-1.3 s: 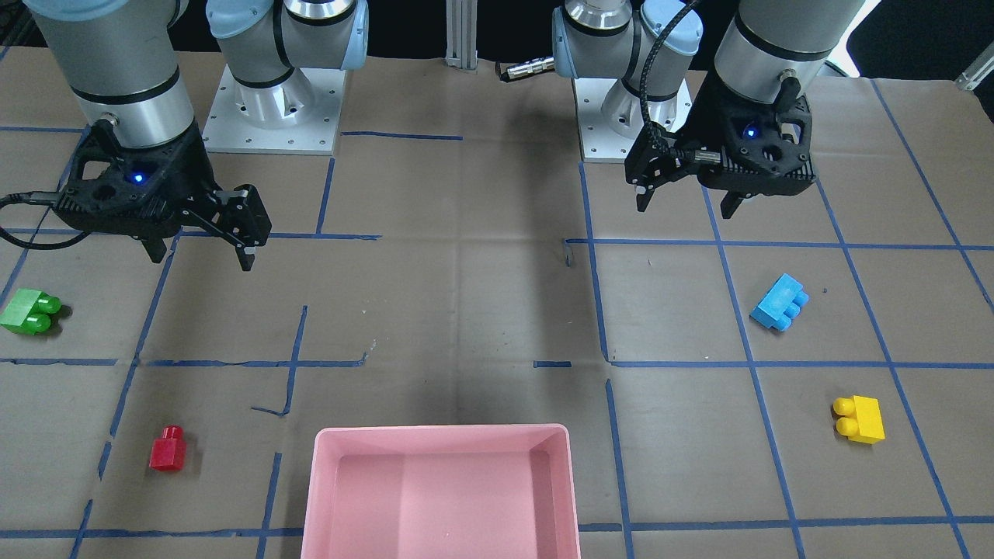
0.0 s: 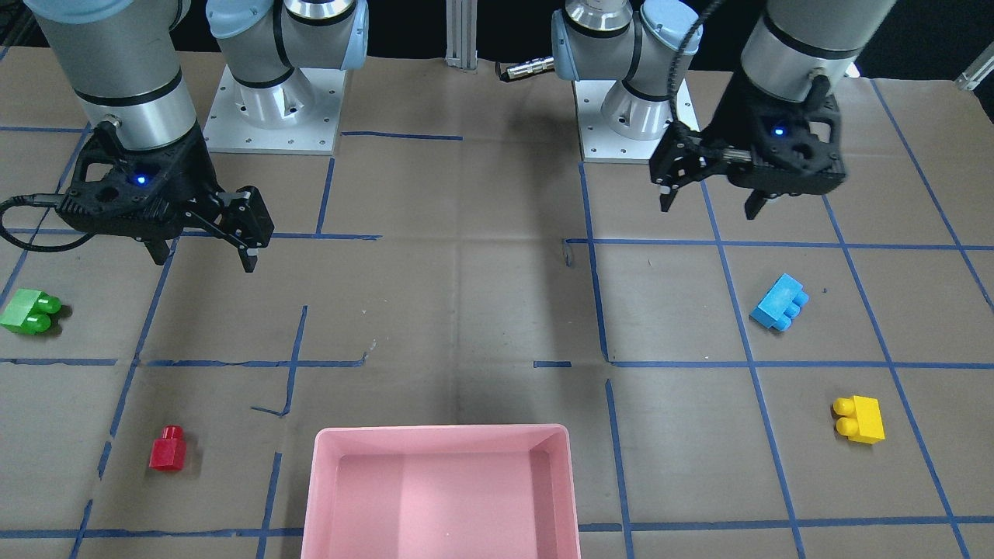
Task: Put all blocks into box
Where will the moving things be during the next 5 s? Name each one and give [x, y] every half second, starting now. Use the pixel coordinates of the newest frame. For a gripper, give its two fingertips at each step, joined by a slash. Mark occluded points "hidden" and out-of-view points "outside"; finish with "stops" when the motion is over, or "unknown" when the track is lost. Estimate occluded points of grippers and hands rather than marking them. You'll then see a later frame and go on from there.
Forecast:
robot's left gripper: [739, 216]/[662, 208] [876, 221]/[804, 219] [927, 213]/[858, 195] [899, 218]/[840, 176] [869, 246]/[816, 204] [841, 268]/[791, 229] [826, 300]/[777, 265] [807, 320]/[762, 288] [793, 318]/[751, 286] stops
robot's right gripper: [250, 268]/[170, 260] [213, 269]/[130, 264] [117, 266]/[28, 266] [48, 270]/outside [2, 299]/outside outside [13, 360]/outside [24, 338]/outside [32, 320]/outside [42, 316]/outside [52, 319]/outside

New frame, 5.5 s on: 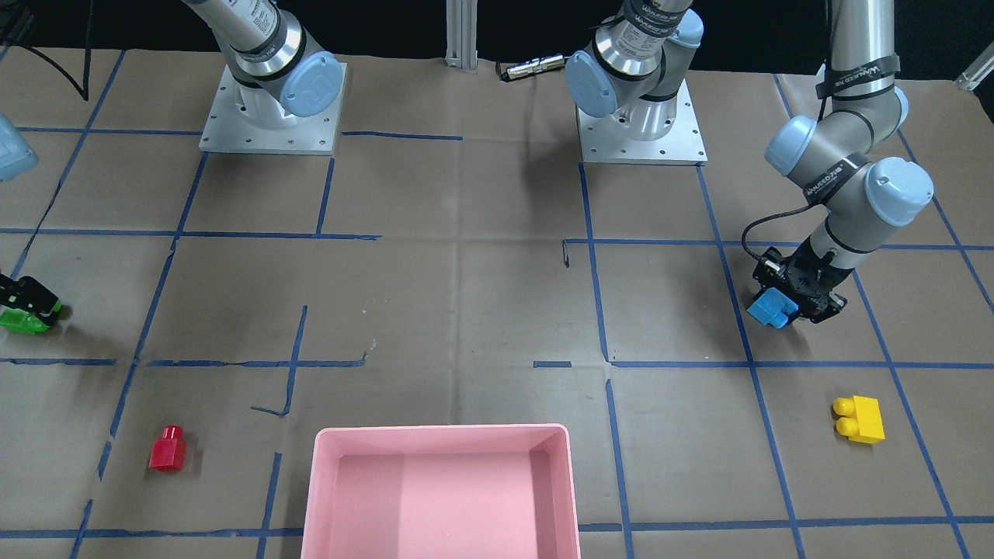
blue block: [775, 304] [808, 311] [816, 359] [824, 408] [783, 454] [641, 495] [500, 536] [491, 522] stops
green block: [30, 314] [26, 315] [17, 309] [8, 304] [3, 311] [7, 344] [11, 377] [157, 374] [309, 418] [399, 467] [417, 486]
robot's left gripper: [785, 321]/[758, 299] [817, 327]/[786, 305] [886, 348]/[845, 326] [864, 429]/[812, 411] [690, 496]/[636, 491] [536, 509]/[485, 510] [527, 514]/[472, 517] [579, 515]/[499, 521] [755, 503]/[672, 507] [922, 449]/[844, 437] [958, 384]/[891, 363]
robot's right gripper: [55, 320]/[1, 314] [56, 317]/[11, 312] [52, 313]/[16, 309] [29, 301]/outside outside outside [47, 384]/outside [217, 379]/[157, 379] [359, 403]/[309, 405] [441, 470]/[395, 473] [462, 475]/[400, 481]

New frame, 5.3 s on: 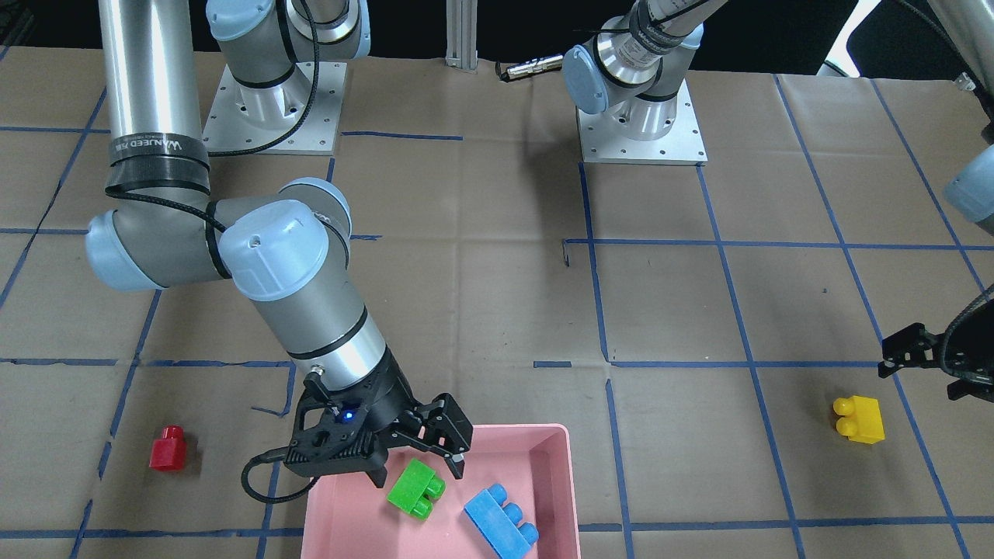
yellow block: [859, 418] [859, 419] [859, 420] [866, 424] [876, 429] [880, 455] [836, 482] [697, 512] [559, 541] hidden hidden
red block: [168, 450] [168, 450] [168, 450] [168, 450] [168, 450] [172, 451] [169, 447] [151, 432] [133, 418] [151, 405] [186, 392]
robot's left gripper: [947, 392]/[883, 372] [913, 416]/[854, 397] [887, 427]/[833, 408] [876, 430]/[831, 415] [883, 432]/[847, 420] [930, 455]/[884, 442] [835, 479]/[787, 476] [632, 491]/[584, 501] [538, 527]/[491, 539] [566, 531]/[492, 550] [672, 503]/[590, 513]
robot's right gripper: [456, 470]/[385, 477] [326, 423]/[245, 432] [167, 417]/[74, 424] [180, 460]/[102, 467] [198, 459]/[129, 464] [207, 440]/[152, 443] [196, 445]/[171, 447] [183, 444]/[157, 446] [158, 409]/[129, 412] [165, 370]/[134, 372] [223, 373]/[193, 373]

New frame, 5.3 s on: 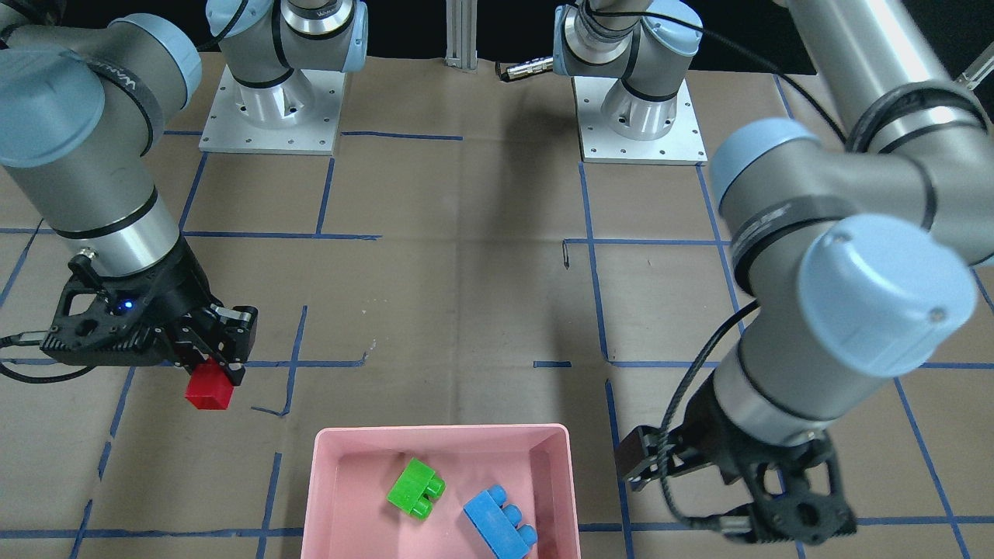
red block: [210, 384] [358, 457] [410, 497] [414, 521] [418, 545] [419, 553] stops
robot's left gripper: [737, 425]/[655, 427] [724, 296]/[648, 294] [724, 242]/[648, 239] [725, 233]/[647, 230] stops
robot's right gripper: [284, 390]/[256, 390] [407, 447]/[379, 446] [456, 504]/[415, 504] [473, 511]/[396, 511] [472, 507]/[395, 508] [429, 470]/[345, 475] [345, 357]/[253, 363] [319, 259]/[232, 261] [324, 220]/[245, 220] [320, 207]/[243, 206] [316, 200]/[239, 198]

